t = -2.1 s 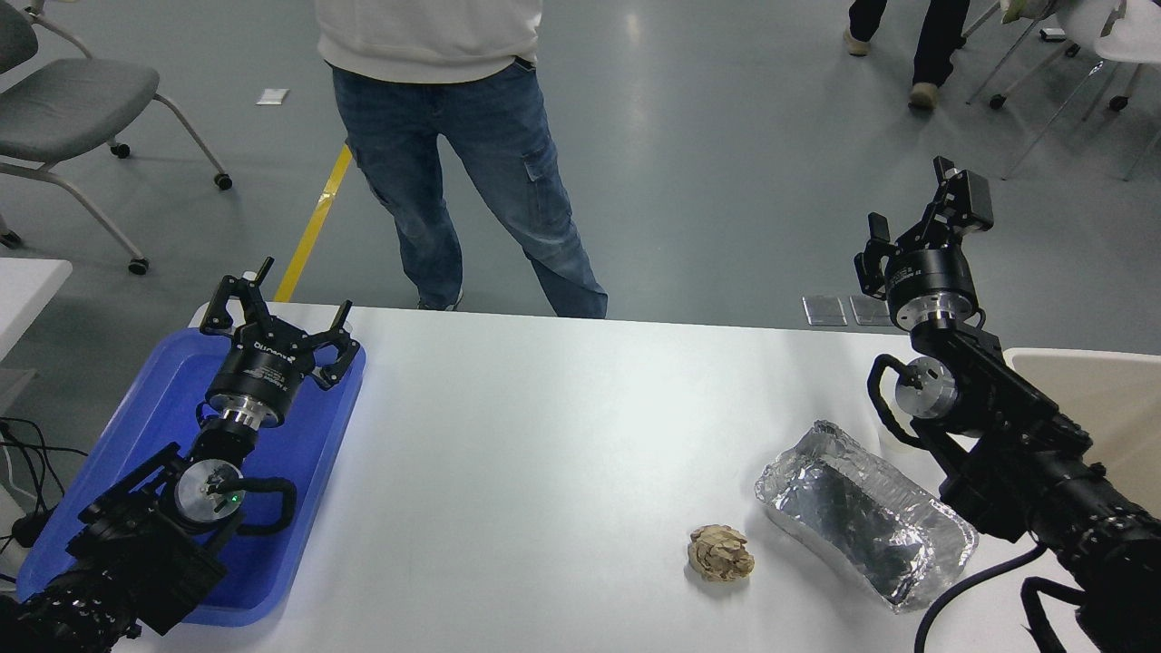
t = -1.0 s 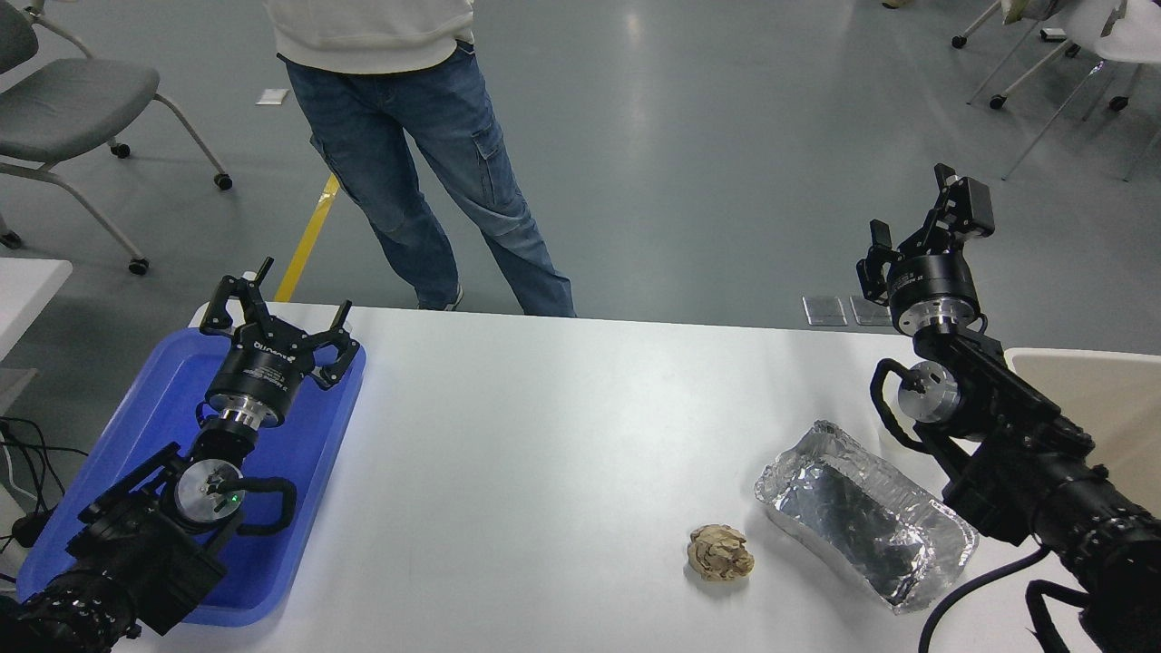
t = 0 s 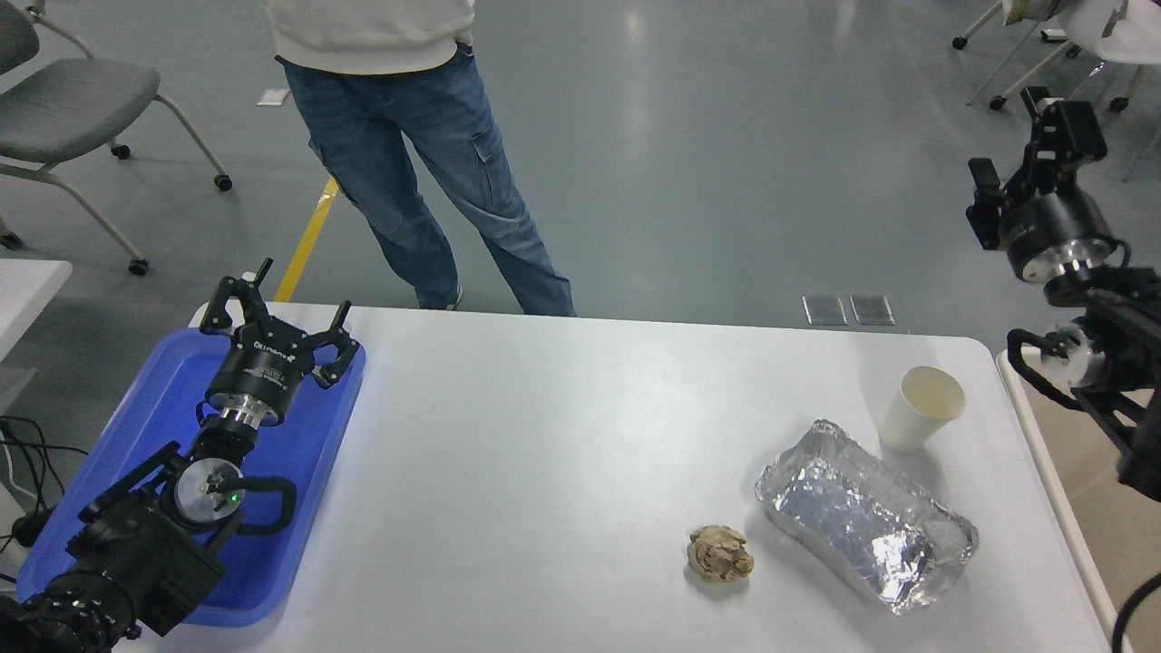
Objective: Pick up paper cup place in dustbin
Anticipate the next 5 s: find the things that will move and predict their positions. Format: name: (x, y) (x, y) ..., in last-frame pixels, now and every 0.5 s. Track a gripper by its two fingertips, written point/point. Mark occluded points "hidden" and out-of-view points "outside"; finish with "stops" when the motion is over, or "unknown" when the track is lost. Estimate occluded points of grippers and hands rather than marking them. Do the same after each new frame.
robot's right gripper: (1026, 103)/(972, 169) (988, 44)/(989, 113) (949, 160)/(1015, 193) (942, 233)/(1027, 240) (924, 326)/(1002, 331) (927, 369)/(1001, 378) (939, 386)/(1009, 401) (940, 397)/(995, 409) (940, 412)/(972, 420) (948, 419)/(948, 419) (948, 399)/(948, 399)

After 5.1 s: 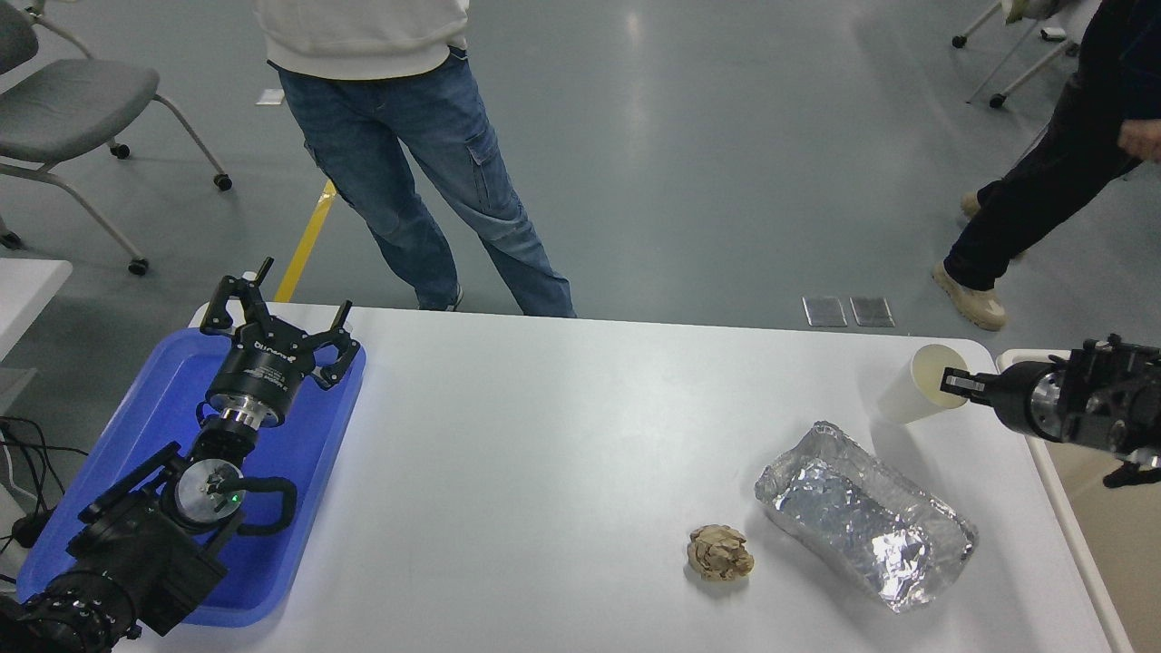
white paper cup: (923, 385) (967, 270) (1031, 161) (1083, 163) (1159, 258) (1148, 365) (1141, 428) (1137, 452) hidden hidden hidden
robot's right gripper: (954, 383)/(954, 383) (999, 281)/(999, 281) (1074, 163)/(1074, 163) (1131, 156)/(1131, 156) outside outside outside outside (1149, 405)/outside (1035, 248)/(1092, 295) (907, 151)/(966, 189)

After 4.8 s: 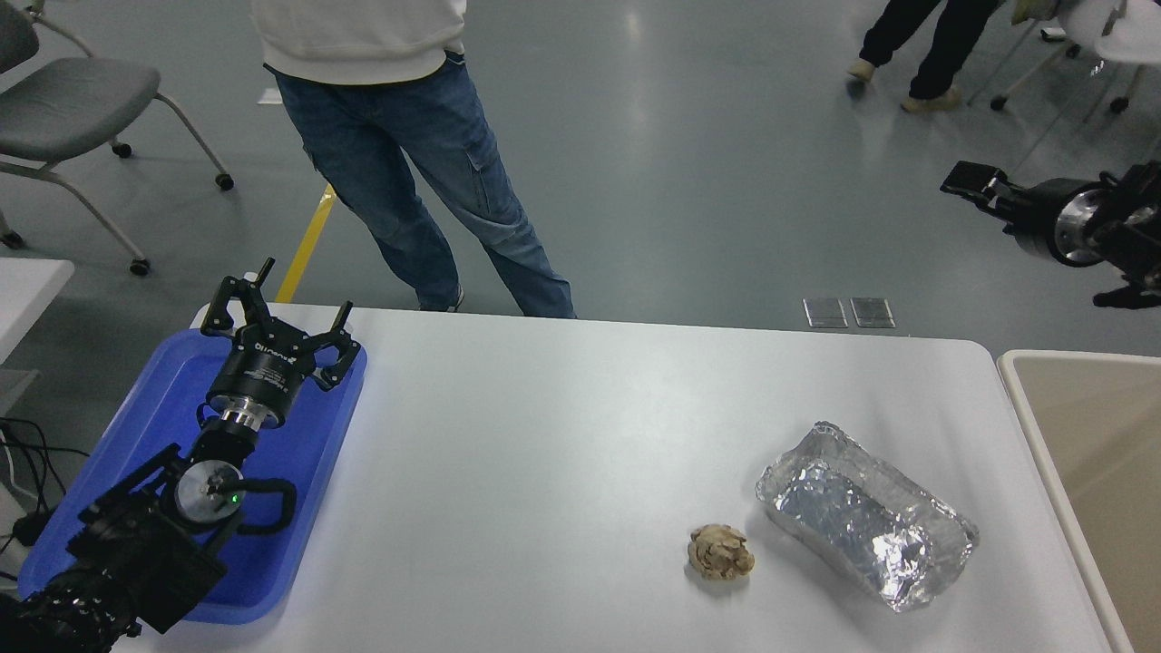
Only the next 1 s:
robot's right gripper: (954, 186)/(1012, 225) (839, 147)/(904, 179) (827, 294)/(905, 307)

